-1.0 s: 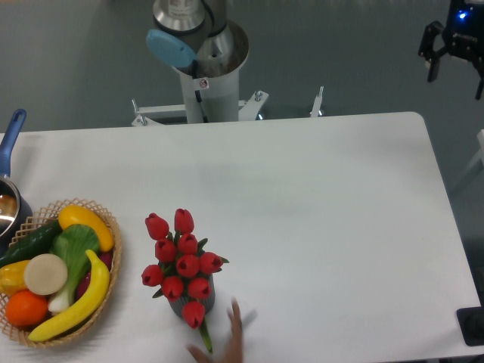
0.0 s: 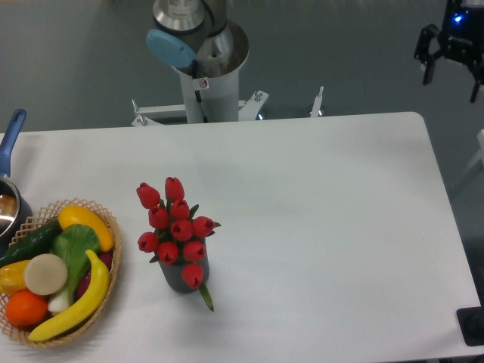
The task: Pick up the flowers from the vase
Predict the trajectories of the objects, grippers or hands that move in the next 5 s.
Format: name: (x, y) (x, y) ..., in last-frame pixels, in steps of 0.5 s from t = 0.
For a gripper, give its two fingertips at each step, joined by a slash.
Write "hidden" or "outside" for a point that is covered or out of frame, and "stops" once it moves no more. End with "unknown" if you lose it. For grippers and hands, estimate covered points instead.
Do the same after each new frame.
gripper: (476, 96)/(430, 81) (464, 112)/(414, 102) (418, 153)/(367, 139) (360, 194)/(314, 172) (316, 207)/(274, 181) (255, 227)/(218, 195) (239, 233)/(205, 199) (221, 242)/(191, 207) (208, 246)/(180, 209) (193, 258)/(167, 220) (184, 257)/(165, 228)

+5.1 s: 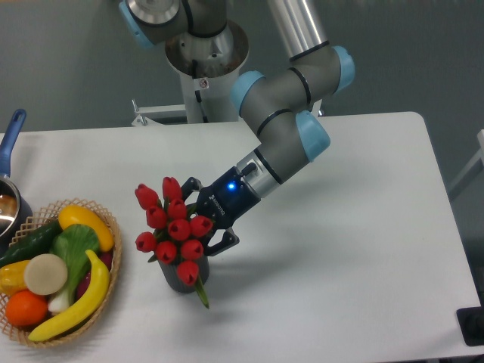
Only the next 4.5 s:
red tulip bouquet: (174, 234) (173, 235) (174, 233) (172, 226) (173, 210) (180, 199) (183, 190) (183, 174) (224, 151) (341, 123)
gripper: (183, 257)/(165, 229) (181, 255)/(168, 235) (179, 253)/(168, 236) (178, 249)/(166, 231) (177, 235)/(164, 217) (184, 229)/(169, 210) (186, 223)/(169, 203) (183, 213)/(165, 193) (192, 195)/(171, 174) (320, 170)/(291, 155)

